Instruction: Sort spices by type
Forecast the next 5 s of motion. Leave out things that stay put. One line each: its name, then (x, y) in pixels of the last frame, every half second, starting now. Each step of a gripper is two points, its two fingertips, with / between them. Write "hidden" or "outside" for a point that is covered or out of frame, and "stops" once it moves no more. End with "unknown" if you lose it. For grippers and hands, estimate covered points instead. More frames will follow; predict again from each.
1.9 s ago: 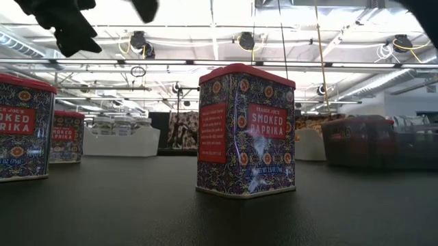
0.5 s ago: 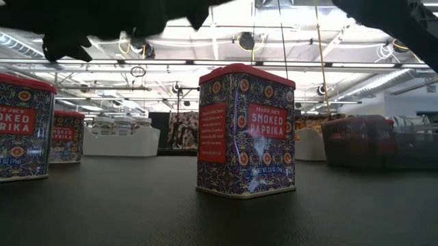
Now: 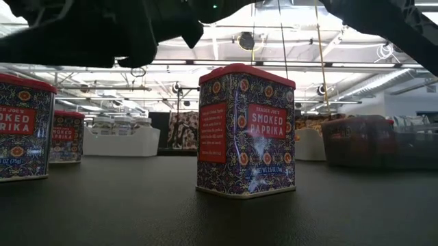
smoked paprika tin: (16, 128) (16, 128) (19, 128) (17, 127) (16, 127) (38, 116) (94, 90) (151, 63) (235, 71) (319, 79) (373, 87)
left gripper: (77, 47)/(77, 60) (77, 47)/(77, 60) (77, 47)/(77, 60) (78, 46)/(79, 60) (82, 44)/(83, 58) (88, 41)/(89, 56) (95, 37)/(97, 52) (102, 32)/(104, 49) (107, 35)/(108, 50) (112, 37)/(111, 52) (116, 43)/(115, 57)
right gripper: (0, 58)/(27, 61) (0, 83)/(31, 87) (0, 75)/(41, 83) (0, 77)/(42, 85) (0, 83)/(43, 91) (24, 78)/(66, 88) (85, 56)/(120, 73) (146, 33)/(174, 58) (226, 49)/(254, 61) (307, 64)/(333, 63) (356, 77)/(383, 69)

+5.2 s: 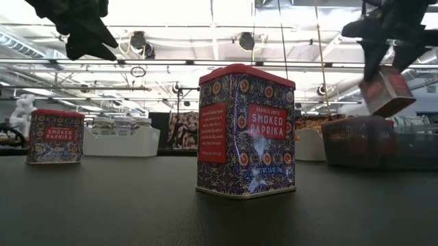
smoked paprika tin: (387, 91) (394, 119) (390, 135) (385, 141) stops
smoked paprika tin: (56, 137) (56, 137) (56, 137) (56, 137) (56, 137) (56, 137) (56, 137) (56, 137) (56, 137) (56, 137) (73, 121)
left gripper: (118, 46)/(117, 59) (120, 45)/(118, 59) (120, 44)/(118, 58) (120, 44)/(118, 58) (118, 30)/(117, 49) (86, 37)/(82, 56) (67, 61)/(69, 67) (58, 90)/(68, 82) (63, 105)/(74, 101) (67, 119)/(80, 119) (76, 106)/(88, 105)
right gripper: (368, 81)/(396, 72) (374, 111)/(400, 101) (368, 125)/(391, 120) (362, 120)/(389, 120) (344, 87)/(364, 90) (306, 30)/(330, 23) (281, 10)/(303, 0) (265, 11)/(283, 0) (264, 14)/(280, 0) (263, 17)/(277, 0) (269, 23)/(276, 6)

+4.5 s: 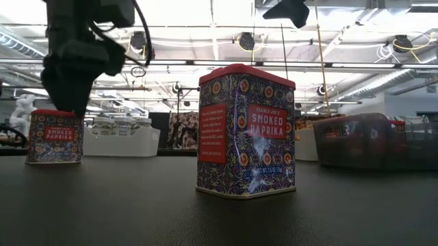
smoked paprika tin: (56, 137) (73, 121) (90, 105) (150, 81) (277, 47) (341, 51) (364, 81) (361, 97) (386, 131) (392, 139) (392, 139)
left gripper: (67, 119)/(80, 119) (76, 106)/(88, 105) (85, 94)/(95, 91) (143, 71)/(146, 73) (274, 33)/(260, 50) (341, 40)/(319, 59) (366, 76)/(341, 89) (364, 94)/(339, 105) (366, 95)/(338, 109) (346, 57)/(322, 74) (252, 24)/(255, 19)
right gripper: (263, 17)/(277, 0) (269, 23)/(276, 6) (274, 30)/(275, 13) (282, 32)/(280, 14) (293, 28)/(293, 9) (308, 24)/(308, 5) (324, 21)/(325, 2) (331, 20)/(331, 1) (334, 20)/(333, 1) (336, 19)/(329, 4) (350, 32)/(347, 13)

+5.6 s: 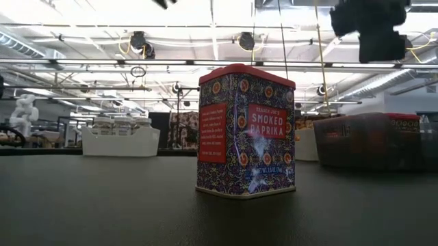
smoked paprika tin: (392, 139) (392, 139) (398, 140) (421, 141) stops
left gripper: (174, 2)/(166, 8) (173, 34)/(166, 50) (179, 29)/(172, 47) (179, 27)/(172, 46) (181, 10)/(174, 38) (160, 0)/(161, 22) (134, 0)/(128, 14) (164, 2)/(130, 17) (240, 0)/(203, 43) (264, 38)/(222, 68) (277, 74)/(222, 87)
right gripper: (362, 62)/(366, 44) (363, 101)/(368, 96) (374, 120)/(380, 120) (396, 125)/(402, 126) (363, 87)/(365, 91) (336, 62)/(341, 59) (333, 44)/(343, 44) (346, 42)/(361, 59) (343, 35)/(366, 58) stops

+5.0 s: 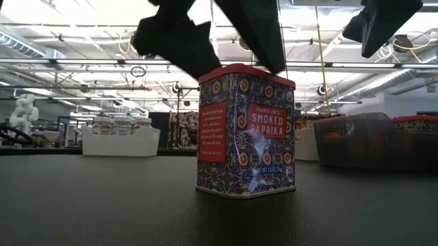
smoked paprika tin: (246, 131) (245, 131) (249, 116) (274, 88) (318, 71) (346, 60) (374, 81) (387, 102) (399, 123) (409, 140) (409, 140)
left gripper: (277, 74)/(222, 87) (274, 107)/(214, 113) (275, 96)/(220, 102) (293, 70)/(247, 80) (327, 57)/(301, 67) (357, 44)/(328, 61) (385, 64)/(356, 79) (383, 68)/(353, 84) (381, 72)/(351, 88) (372, 66)/(343, 82) (336, 25)/(313, 36)
right gripper: (343, 35)/(365, 57) (342, 35)/(365, 57) (344, 32)/(366, 51) (352, 23)/(373, 36) (363, 15)/(389, 24) (368, 20)/(396, 27) (370, 20)/(398, 27) (370, 20)/(398, 27) (370, 20)/(398, 27) (368, 20)/(397, 26) (359, 18)/(393, 25)

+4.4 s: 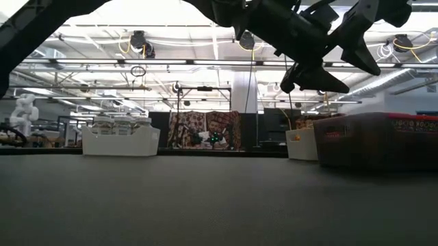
translucent dark plastic bin: (385, 143) (385, 143) (385, 143) (385, 143) (385, 143) (391, 143) (399, 144) stops
left gripper: (379, 74)/(349, 92) (343, 33)/(319, 45) (305, 0)/(286, 8) (258, 0)/(245, 5) (228, 0)/(219, 5) (225, 0)/(216, 7) (224, 0)/(215, 10) (224, 0)/(215, 12) (224, 0)/(215, 9) (224, 0)/(216, 8) outside
right gripper: (370, 20)/(398, 27) (361, 18)/(393, 25) (349, 27)/(381, 34) (327, 77)/(337, 82) (313, 116)/(309, 119) (313, 130)/(309, 132) (301, 132)/(296, 134) (283, 137)/(279, 139) (294, 143)/(290, 146) (292, 134)/(288, 136) (306, 78)/(303, 80)

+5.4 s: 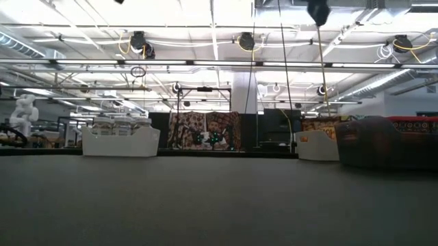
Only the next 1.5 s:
right gripper: (322, 25)/(318, 26) (330, 34)/(328, 36) (338, 44)/(337, 47) (343, 50)/(343, 53)

